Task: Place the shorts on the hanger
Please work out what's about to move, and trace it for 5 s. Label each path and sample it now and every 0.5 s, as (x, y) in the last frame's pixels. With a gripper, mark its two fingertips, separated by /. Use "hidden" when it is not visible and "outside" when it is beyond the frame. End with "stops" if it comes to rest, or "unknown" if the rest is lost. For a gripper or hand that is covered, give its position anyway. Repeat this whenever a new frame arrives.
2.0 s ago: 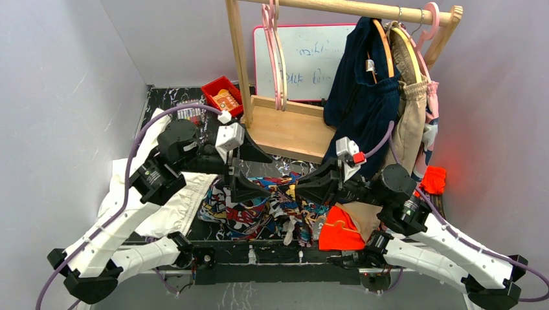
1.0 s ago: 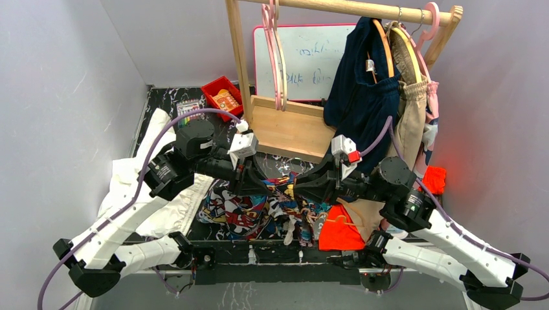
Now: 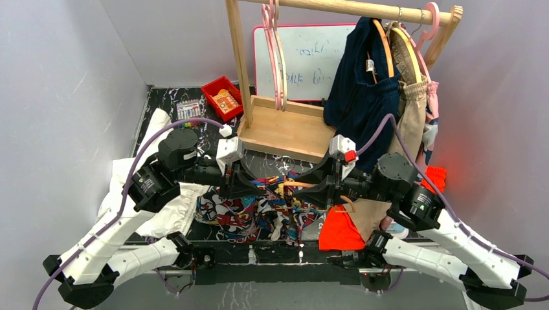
orange hanger with metal hook: (287, 192) (284, 193) (284, 195) (283, 195) (282, 193) (281, 192) (282, 192) (282, 193) (282, 193) (279, 190) (267, 183)
robot's left gripper: (265, 188)/(264, 190) (261, 189)/(261, 191) (259, 190)/(259, 193) (259, 169)/(259, 202) (272, 159)/(274, 187) (279, 166)/(277, 193) (282, 174)/(280, 193) (278, 165)/(279, 191) (280, 185)/(280, 186) (277, 183)/(277, 186) (264, 174)/(265, 177)
robot's right gripper: (290, 193)/(293, 179) (287, 191)/(290, 177) (284, 197)/(285, 194) (287, 193)/(287, 190) (284, 190)/(284, 187) (284, 190)/(284, 186) (285, 191)/(285, 187) (285, 192)/(285, 189) (286, 191)/(286, 188) (283, 191)/(283, 188) (283, 193)/(290, 165)

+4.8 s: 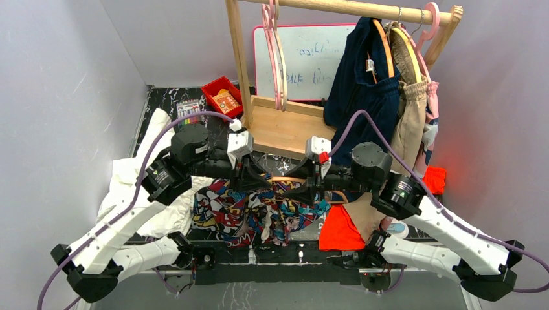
colorful comic-print shorts: (256, 210) (251, 206) (245, 198) (245, 198) (244, 198) (239, 194) (246, 194) (248, 197) (245, 206) (241, 209) (238, 209)
orange hanger with metal hook: (274, 188) (255, 175) (228, 160) (229, 159) (229, 158) (220, 161) (228, 171) (231, 176) (235, 182) (235, 180) (234, 175)
robot's left gripper: (272, 180)/(272, 182) (251, 167)/(252, 170) (221, 151)/(223, 153) (222, 148)/(224, 150) (222, 148)/(224, 150) (207, 154)/(208, 157) (219, 166)/(220, 170) (220, 167)/(221, 170) (228, 176)/(229, 179) (227, 174)/(229, 177) (226, 165)/(227, 167)
robot's right gripper: (280, 194)/(283, 177) (290, 179)/(304, 151) (279, 190)/(294, 174) (263, 190)/(275, 184) (267, 184)/(270, 184) (280, 161)/(280, 161) (297, 163)/(297, 163) (310, 150)/(310, 150) (301, 181)/(319, 176) (288, 198)/(305, 190) (274, 209)/(289, 203)

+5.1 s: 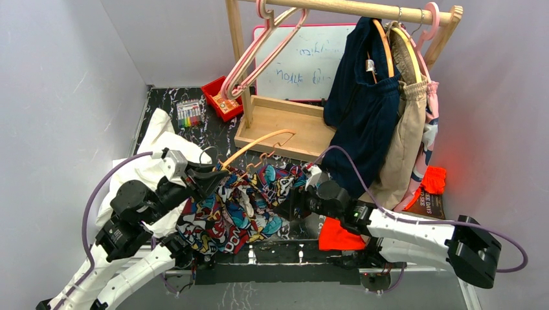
colorful comic-print shorts: (237, 209) (237, 208) (238, 207) (242, 206) (248, 207) stops
orange hanger with metal hook: (233, 174) (233, 174) (233, 174) (233, 179) (238, 188) (240, 188) (240, 190) (238, 192) (236, 193) (239, 192) (249, 186)
robot's left gripper: (226, 165)/(228, 167) (226, 165)/(228, 167) (226, 166)/(227, 168) (222, 172)/(224, 174) (232, 184)/(233, 186) (230, 184)/(231, 187) (235, 185)/(235, 188) (230, 188)/(231, 191) (230, 188)/(231, 191) (233, 186)/(234, 188) (250, 179)/(251, 182)
robot's right gripper: (273, 209)/(288, 202) (268, 207)/(279, 202) (265, 201)/(269, 199) (290, 173)/(290, 173) (306, 171)/(306, 171) (303, 173)/(303, 173) (300, 174)/(300, 174) (307, 170)/(307, 170) (313, 166)/(313, 166) (320, 164)/(320, 164) (302, 165)/(302, 165)

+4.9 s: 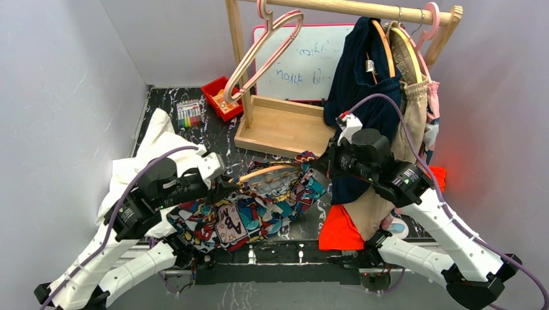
colorful comic-print shorts: (249, 206) (258, 203) (268, 192) (270, 196) (272, 199) (277, 206) (279, 206) (280, 206) stops
orange hanger with metal hook: (245, 187) (263, 182) (272, 175) (273, 179) (273, 183) (276, 191) (277, 192) (277, 191) (281, 190) (284, 188) (287, 185)
robot's left gripper: (241, 180)/(242, 183) (261, 175)/(262, 178) (271, 163)/(272, 165) (271, 169)/(272, 171) (269, 178)/(269, 180) (270, 188)/(270, 190) (271, 188)/(271, 191) (271, 187)/(271, 189) (267, 181)/(268, 194) (254, 176)/(258, 189) (250, 177)/(251, 180)
robot's right gripper: (312, 164)/(312, 164) (284, 160)/(284, 160) (268, 151)/(268, 151) (267, 171)/(274, 165) (284, 175)/(293, 160) (280, 176)/(286, 158) (266, 174)/(268, 159) (262, 168)/(262, 167) (268, 166)/(268, 166) (278, 164)/(278, 164) (287, 159)/(287, 159)

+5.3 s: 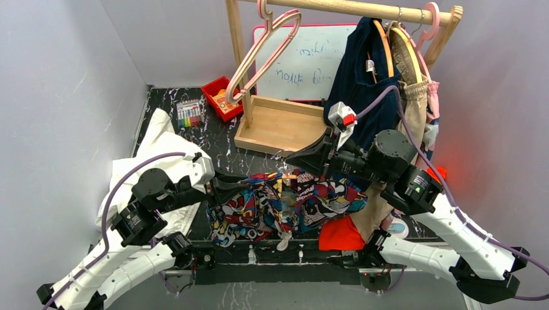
colorful comic-print shorts: (283, 204) (286, 206) (287, 208) (287, 211) (285, 210) (283, 209) (284, 208) (284, 203) (283, 194) stops
orange hanger with metal hook: (288, 183) (291, 185) (291, 189) (292, 191) (291, 188) (288, 186) (289, 185) (292, 181) (291, 174) stops
robot's left gripper: (248, 177)/(249, 179) (226, 152)/(241, 173) (246, 156)/(255, 183) (270, 175)/(269, 199) (272, 192)/(272, 194) (268, 188)/(268, 189) (268, 192)/(268, 194) (264, 168)/(266, 198) (231, 155)/(244, 184) (251, 158)/(260, 184) (251, 145)/(264, 167)
robot's right gripper: (287, 157)/(287, 157) (292, 161)/(292, 161) (289, 165)/(289, 165) (288, 172)/(288, 172) (286, 176)/(288, 168) (287, 187)/(290, 173) (279, 185)/(279, 184) (289, 178)/(289, 178) (293, 169)/(293, 168) (290, 165)/(290, 164) (289, 165)/(289, 164)

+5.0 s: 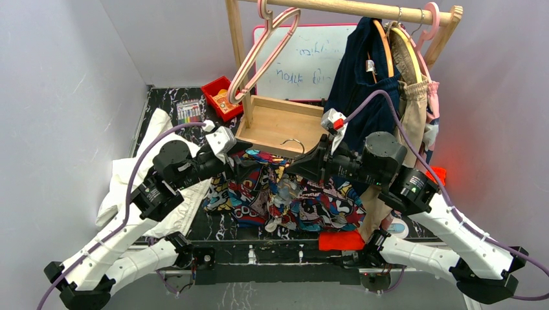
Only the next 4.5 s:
colorful comic-print shorts: (282, 194) (281, 191) (290, 184) (299, 177) (299, 192) (298, 203) (296, 204) (293, 203) (287, 200) (283, 198)
orange hanger with metal hook: (288, 172) (291, 170) (301, 163) (312, 157) (308, 171) (304, 181) (301, 181) (296, 178) (288, 173) (282, 169)
robot's left gripper: (254, 146)/(263, 160) (241, 141)/(249, 151) (228, 135)/(248, 155) (198, 122)/(219, 162) (243, 135)/(245, 182) (264, 152)/(261, 187) (276, 158)/(275, 178) (275, 174)/(274, 177) (268, 172)/(268, 175) (245, 167)/(245, 170)
robot's right gripper: (287, 165)/(288, 165) (292, 163)/(292, 162) (301, 159)/(301, 158) (320, 147)/(320, 146) (308, 170)/(308, 169) (308, 174)/(308, 173) (301, 174)/(301, 173) (301, 172)/(301, 171) (305, 179)/(310, 154) (323, 173)/(333, 147)

